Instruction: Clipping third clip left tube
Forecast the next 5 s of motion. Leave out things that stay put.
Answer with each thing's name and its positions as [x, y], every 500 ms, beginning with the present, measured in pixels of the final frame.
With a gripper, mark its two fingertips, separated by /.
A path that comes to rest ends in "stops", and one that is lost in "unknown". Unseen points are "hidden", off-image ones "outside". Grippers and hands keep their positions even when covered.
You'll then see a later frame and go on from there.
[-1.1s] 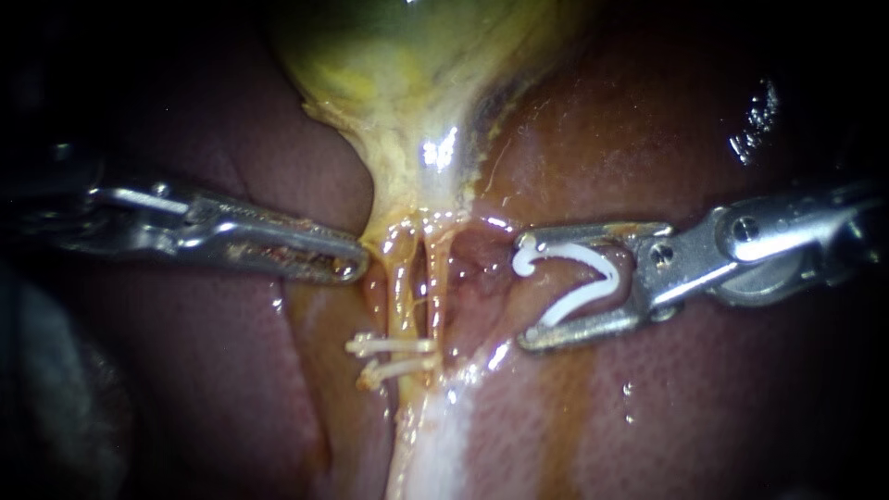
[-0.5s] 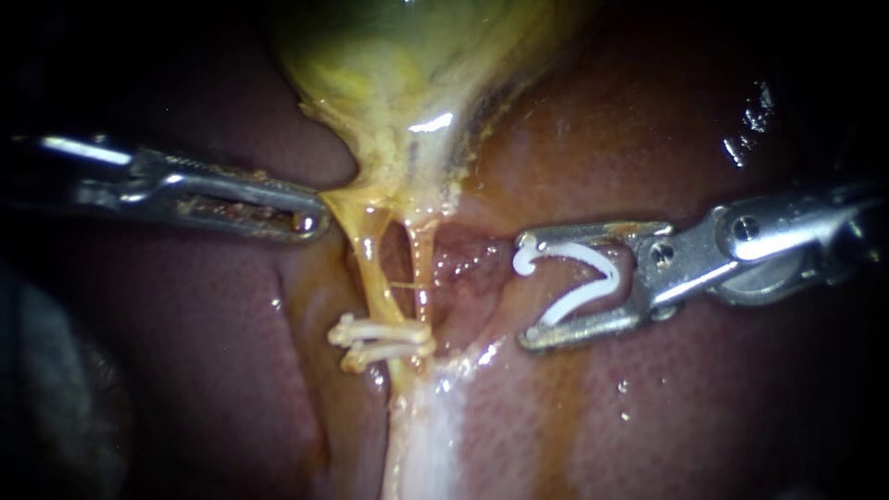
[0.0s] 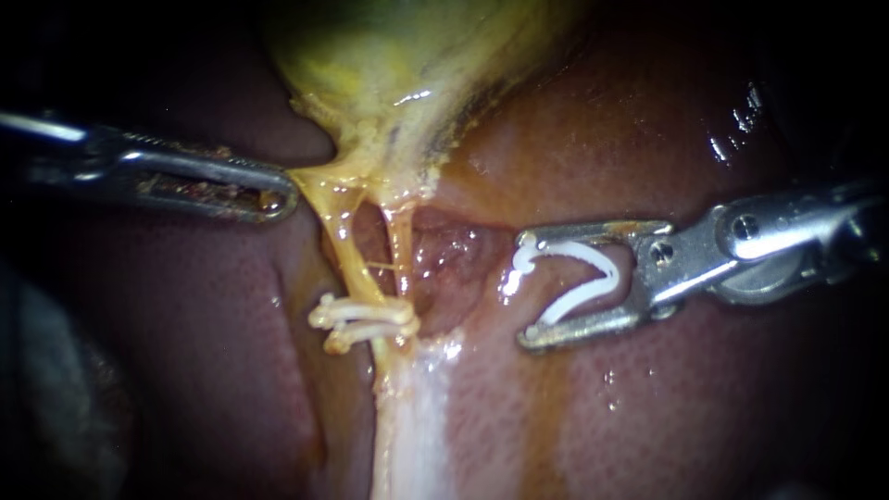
white surgical clip: [569, 279] [528, 277] [475, 269] [438, 264] [426, 260] [403, 260] [362, 263] [339, 246] [339, 223] [334, 211] [329, 199]
yellowish duct tube: [357, 271] [358, 273] [360, 274] [360, 274] [360, 274] [358, 274] [359, 273] [363, 271] [361, 258] [360, 251] [359, 250]
right gripper: [520, 237]/[520, 340] [477, 240]/[469, 343] [423, 230]/[411, 324] [388, 229]/[374, 317] [383, 231]/[360, 311] [364, 233]/[336, 307] [321, 239]/[305, 310] [299, 222]/[281, 292] [291, 198]/[277, 264] [282, 188]/[275, 247] [276, 186]/[268, 227]

